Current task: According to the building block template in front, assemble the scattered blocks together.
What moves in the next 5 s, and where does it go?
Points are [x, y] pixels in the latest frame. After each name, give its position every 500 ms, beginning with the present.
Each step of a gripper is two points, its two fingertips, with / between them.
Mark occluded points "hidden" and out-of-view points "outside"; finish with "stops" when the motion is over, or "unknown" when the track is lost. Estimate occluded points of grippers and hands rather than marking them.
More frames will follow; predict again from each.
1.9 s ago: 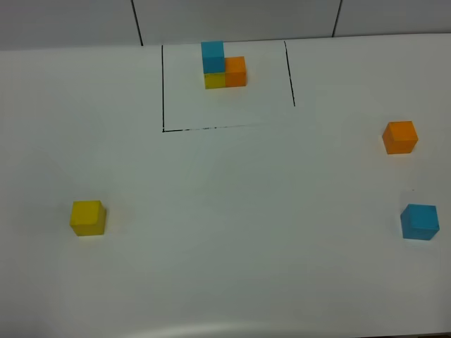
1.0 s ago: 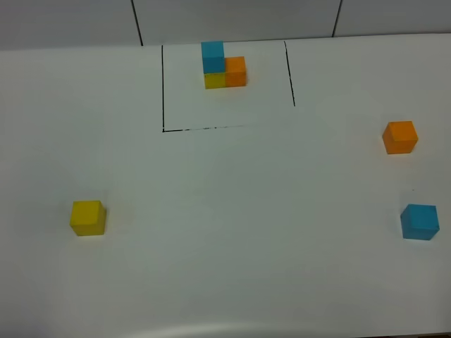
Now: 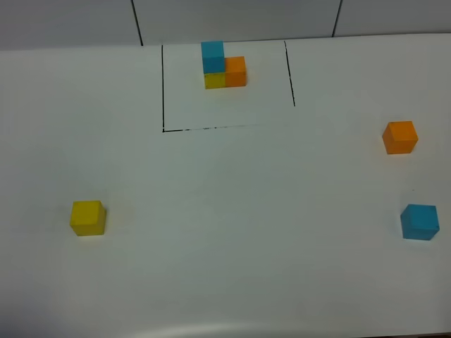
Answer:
yellow block: [88, 218] [88, 218] [88, 218] [88, 218] [88, 218] [88, 217] [87, 214] [94, 200] [151, 171] [214, 165] [245, 158]
left gripper: outside [32, 224]/[1, 228] [78, 211]/[15, 212] [97, 220]/[27, 221] [114, 223]/[48, 223] [114, 221]/[59, 221] [101, 220]/[69, 215] [105, 207]/[79, 194] [155, 180]/[147, 164] [214, 176]/[214, 157] [244, 169]/[245, 150]

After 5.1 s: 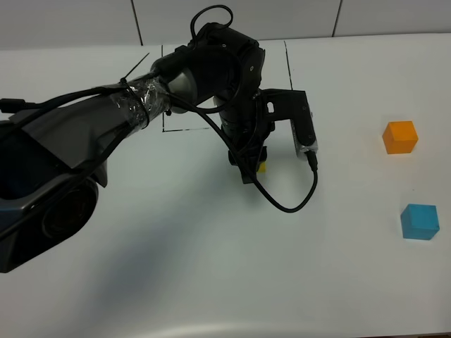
yellow block: [253, 156] [265, 168] [262, 166] stops
left gripper: [252, 168]/[253, 148] [263, 179]/[265, 159] [261, 177]/[262, 157] [261, 175]/[262, 156] [261, 177]/[261, 154] [261, 180]/[261, 137] [241, 126]/[222, 88] [167, 91]/[120, 64] [97, 88]/[52, 71] [34, 94]/[0, 87] [30, 192]/[0, 192]

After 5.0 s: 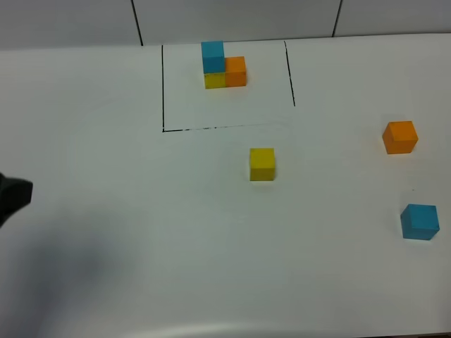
left gripper: [30, 192]/[0, 192] [9, 290]/[0, 292] outside outside outside outside outside outside outside outside outside
right gripper: outside outside outside outside outside outside outside outside outside [450, 192]/[450, 189] [417, 151]/[450, 146]

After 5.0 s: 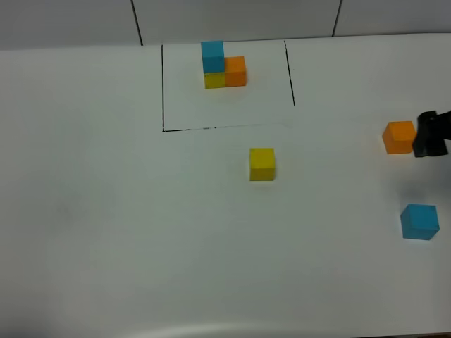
orange block: [400, 137] [400, 137] [401, 136] [406, 130] [381, 138] [351, 147] [331, 155] [310, 159] [296, 164] [292, 164] [289, 165]
right gripper: [417, 151]/[450, 146] [384, 130]/[448, 122] [382, 143]/[436, 135] [395, 138]/[427, 128] [376, 147]/[391, 132] [349, 158]/[355, 139] [332, 167]/[333, 146] [312, 169]/[312, 150] [300, 175]/[299, 155] [296, 175]/[295, 156] [293, 176]/[291, 156]

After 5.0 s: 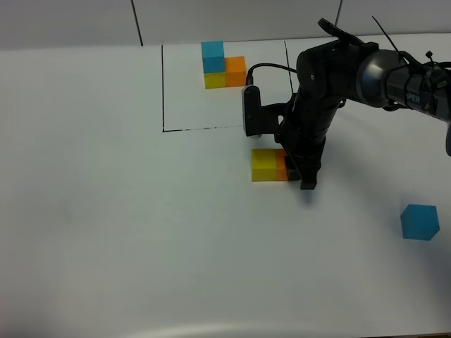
blue block: [420, 222] [420, 222] [420, 222] [420, 222] [420, 222] [419, 222] [394, 209] [332, 176] [271, 143] [263, 148] [264, 151]
right gripper: [292, 176]/[291, 156] [292, 177]/[290, 156] [297, 179]/[297, 154] [331, 185]/[353, 149] [380, 205]/[446, 197] [398, 222]/[447, 219] [384, 214]/[412, 207] [329, 184]/[342, 170] [273, 154]/[272, 134] [266, 159]/[265, 139] [267, 161]/[266, 142]

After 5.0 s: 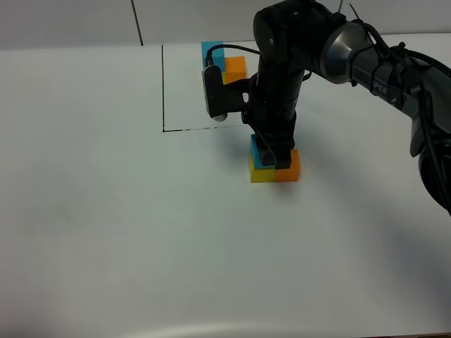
right gripper: [267, 161]/[266, 142] [264, 164]/[263, 143] [270, 154]/[273, 126] [275, 144]/[284, 109] [321, 121]/[354, 91] [396, 98]/[433, 81] [438, 90]/[450, 81] outside outside outside outside

